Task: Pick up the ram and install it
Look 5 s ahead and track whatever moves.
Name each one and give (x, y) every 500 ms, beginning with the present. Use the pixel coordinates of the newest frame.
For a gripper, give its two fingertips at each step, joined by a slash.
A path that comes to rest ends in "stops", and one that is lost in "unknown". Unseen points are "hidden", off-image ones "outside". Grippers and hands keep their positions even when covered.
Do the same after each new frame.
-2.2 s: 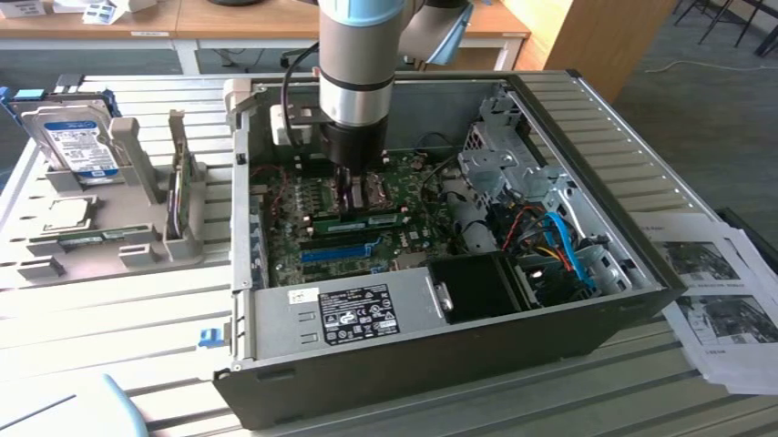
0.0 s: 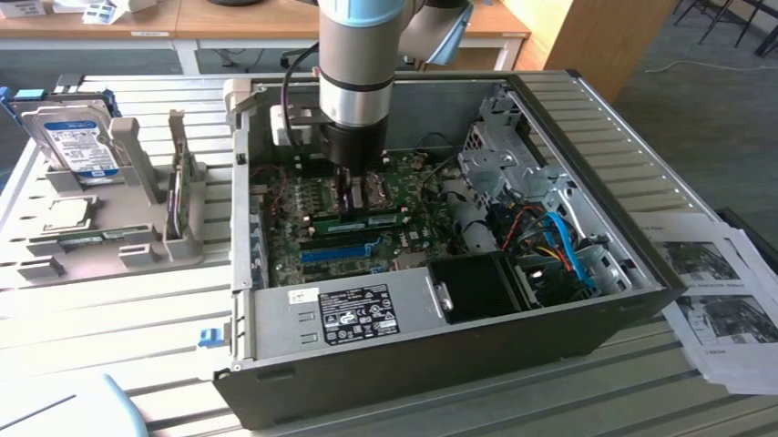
black robot gripper: (348, 221)/(348, 217) (348, 219)/(348, 215) (348, 217)/(348, 213) (348, 214)/(348, 210) (348, 210)/(348, 206) (348, 206)/(348, 203) (349, 202)/(349, 199) (349, 198)/(349, 194) (350, 193)/(350, 189) (351, 187)/(351, 183) (351, 181)/(351, 178)

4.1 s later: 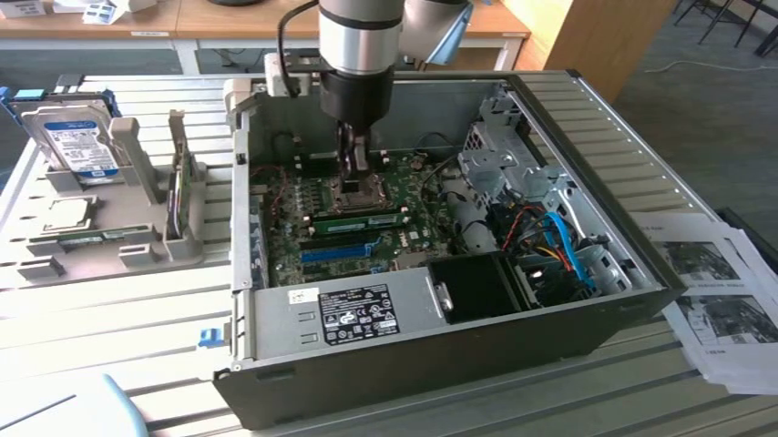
black robot gripper: (350, 192)/(350, 188) (351, 186)/(351, 182) (351, 180)/(351, 177) (352, 175)/(352, 171) (352, 169)/(352, 165) (353, 165)/(353, 161) (353, 162)/(353, 158) (353, 159)/(353, 155) stops

